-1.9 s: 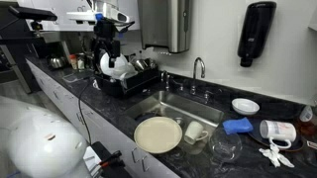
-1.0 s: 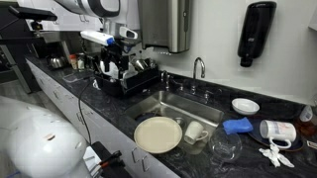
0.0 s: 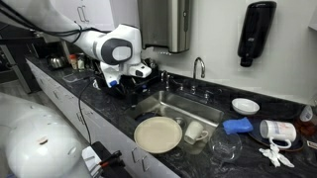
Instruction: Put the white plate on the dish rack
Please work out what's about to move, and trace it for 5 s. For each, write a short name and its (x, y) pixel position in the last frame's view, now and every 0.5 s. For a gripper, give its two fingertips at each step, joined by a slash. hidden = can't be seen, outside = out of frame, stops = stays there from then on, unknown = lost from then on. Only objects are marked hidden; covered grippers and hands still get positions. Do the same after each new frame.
cream plate: (158, 134) (158, 134) (158, 134) (158, 134) (158, 134) (157, 134) (157, 132) (153, 124) (149, 116) (148, 106) (147, 96)
gripper: (134, 109)/(129, 100) (137, 114)/(133, 105) (140, 113)/(137, 104) (146, 116)/(143, 108) (151, 120)/(147, 112) (153, 122)/(151, 117) (151, 119)/(151, 118) (148, 115)/(148, 115) (146, 102)/(146, 102) (148, 87)/(148, 87) (143, 76)/(143, 76)

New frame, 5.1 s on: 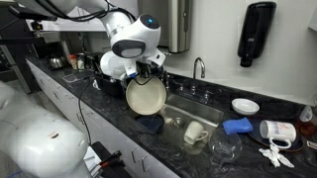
cream plate: (146, 95) (145, 89) (145, 72) (135, 57) (124, 48) (119, 44) (115, 44) (112, 48) (115, 55) (118, 63) (116, 66)
clear plastic container: (125, 72) (125, 72) (125, 72) (125, 72) (125, 72) (125, 72) (125, 72) (125, 72) (125, 72) (126, 73) (129, 78)
gripper: (143, 77)/(142, 76) (142, 73)/(142, 73) (141, 56)/(140, 56) (129, 40)/(129, 40) (119, 34)/(119, 33) (115, 30)/(115, 30) (112, 32)/(112, 31) (108, 35)/(108, 35) (111, 43)/(111, 43) (113, 49)/(113, 48) (117, 50)/(112, 43)

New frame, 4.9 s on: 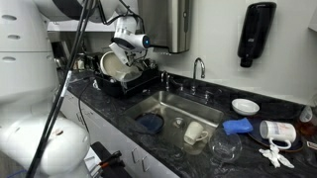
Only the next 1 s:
clear plastic container: (129, 75) (128, 87) (148, 116)
gripper: (116, 50)/(112, 45) (120, 45)/(110, 35) (123, 45)/(113, 34)

